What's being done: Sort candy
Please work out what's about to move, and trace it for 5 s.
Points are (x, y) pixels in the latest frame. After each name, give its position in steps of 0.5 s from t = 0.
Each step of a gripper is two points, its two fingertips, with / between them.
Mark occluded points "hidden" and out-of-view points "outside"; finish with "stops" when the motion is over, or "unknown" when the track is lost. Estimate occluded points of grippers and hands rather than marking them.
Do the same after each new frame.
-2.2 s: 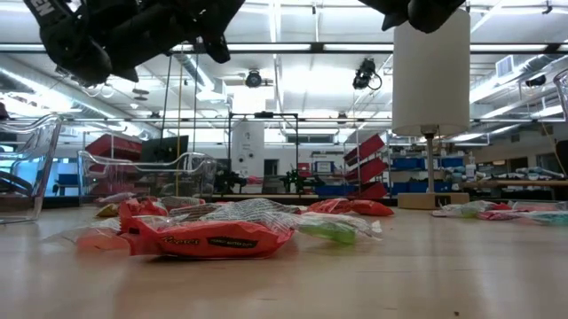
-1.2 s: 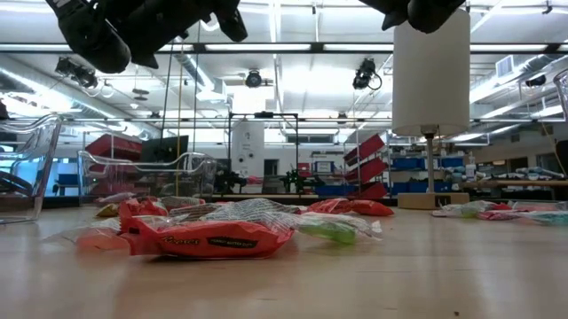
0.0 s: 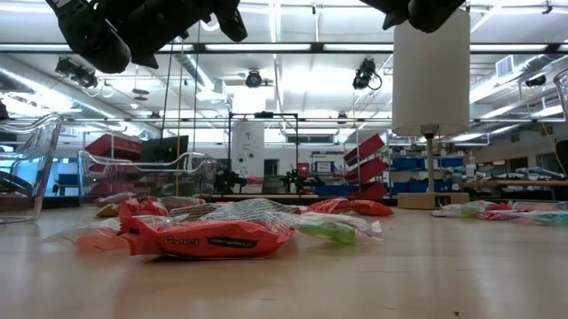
yellow wrapped candy: hidden hidden hidden hidden hidden hidden hidden hidden hidden (168, 118) (152, 139)
robot's left gripper: outside outside outside outside outside outside outside (268, 16)/(268, 16) (202, 78)/(202, 78) (160, 116)/(160, 116) (131, 143)/(131, 143)
robot's right gripper: outside outside outside outside outside outside outside (285, 13)/(288, 23) (287, 22)/(290, 31) stops

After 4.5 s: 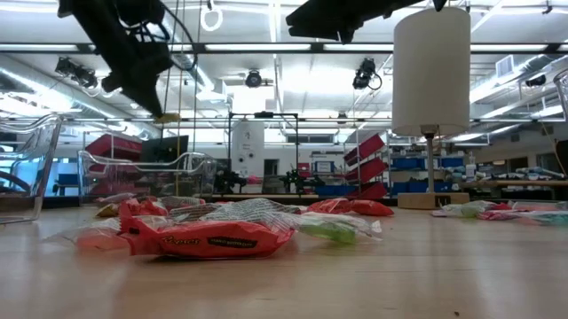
yellow wrapped candy: (168, 118) (152, 139) (137, 159) (121, 177) (103, 191) stops
robot's left gripper: (160, 116)/(160, 116) (131, 143)/(131, 143) (129, 158)/(130, 159) (129, 156)/(132, 157) (153, 133)/(158, 135) (195, 89)/(198, 88) (209, 68)/(211, 65) (213, 64)/(214, 60) (210, 66)/(211, 63) stops
robot's right gripper: (287, 22)/(290, 32) (287, 22)/(290, 32) (289, 33)/(292, 42) (290, 43)/(295, 52) (292, 49)/(297, 58) (300, 73)/(306, 80) (311, 93)/(320, 97) (300, 119)/(309, 122) (312, 147)/(324, 146) (332, 165)/(346, 165) (324, 160)/(337, 163)

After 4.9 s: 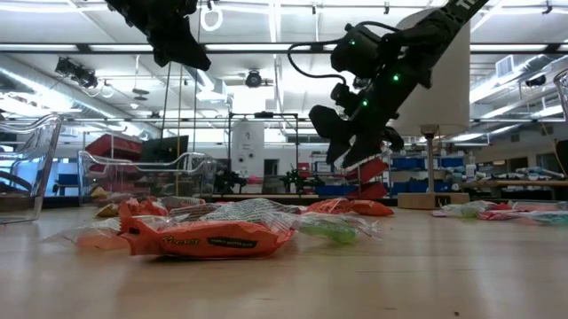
robot's right gripper: (327, 162)/(341, 165) (321, 182)/(331, 184) (328, 200)/(339, 200) (306, 203)/(316, 205) (307, 180)/(316, 183) (328, 190)/(332, 185) (330, 193)/(336, 184) (331, 195)/(337, 187) (340, 205)/(347, 197) (339, 215)/(345, 207) (341, 214)/(343, 212)

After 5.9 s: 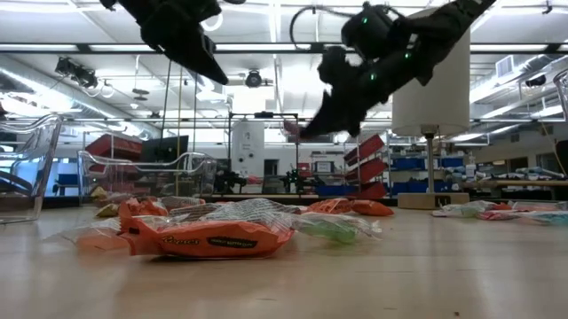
red and pink wrapped candy: (296, 131) (277, 81) (273, 66) (272, 64) (272, 64) (267, 67) (237, 81) (208, 94) (182, 116) (158, 144) (148, 163)
robot's left gripper: (228, 83)/(225, 82) (259, 74)/(255, 74) (264, 60)/(260, 59) (266, 57)/(262, 56) (264, 57)/(262, 56) (263, 57)/(263, 57) (251, 53)/(251, 53) (213, 68)/(213, 68) (173, 103)/(173, 103) (151, 129)/(151, 129) (147, 154)/(147, 154)
robot's right gripper: (299, 131)/(299, 131) (281, 79)/(281, 79) (279, 73)/(279, 73) (278, 70)/(278, 70) (278, 70)/(278, 70) (278, 69)/(278, 72) (282, 73)/(281, 83) (287, 82)/(285, 92) (287, 88)/(286, 97) stops

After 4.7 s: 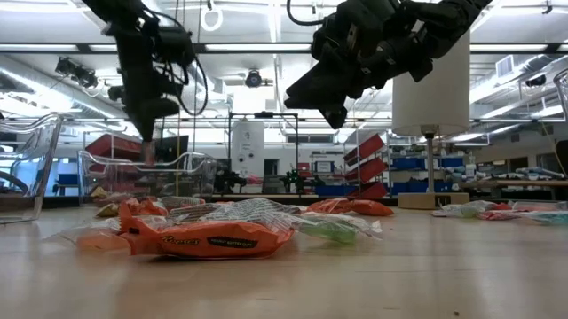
red and pink wrapped candy: (148, 155) (148, 168) hidden hidden hidden hidden hidden hidden hidden hidden hidden
robot's left gripper: (148, 141)/(148, 141) (147, 157)/(148, 157) (147, 157)/(149, 158) (153, 151)/(155, 152) (190, 107)/(192, 107) (204, 87)/(204, 87) (204, 76)/(204, 75) (202, 82)/(201, 82) (201, 92)/(201, 91) stops
robot's right gripper: (288, 92)/(287, 100) (286, 94)/(286, 102) (286, 94)/(286, 102) (285, 108)/(286, 113) (290, 115)/(290, 120) (310, 123)/(311, 126) (357, 157)/(359, 158) (415, 181)/(421, 181) (429, 185)/(436, 184) (430, 198)/(440, 196) (429, 208)/(442, 205)

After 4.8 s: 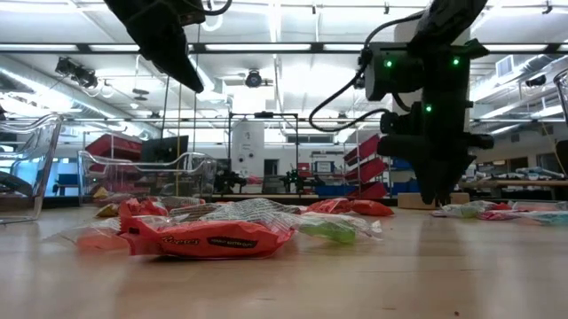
pink wrapped candy: (446, 213) (446, 213) (446, 213) (446, 213) (446, 213) (415, 197) (385, 182) (358, 167) (319, 135) (305, 103) (291, 71)
robot's left gripper: (202, 91)/(202, 90) (203, 91)/(202, 90) (203, 90)/(203, 89) (203, 90)/(203, 89) (204, 89)/(204, 89) (204, 89)/(204, 89) (207, 87)/(207, 86) (209, 86)/(209, 85) (221, 73)/(220, 71) (231, 66)/(230, 64) (255, 65)/(253, 63)
robot's right gripper: (429, 204)/(441, 201) (432, 214)/(445, 210) (433, 217)/(445, 213) (434, 217)/(441, 214) (434, 217)/(440, 214) (424, 202)/(430, 201) (378, 179)/(384, 181) (349, 162)/(354, 166) (313, 125)/(316, 132) (289, 80)/(290, 90) (282, 50)/(281, 59)

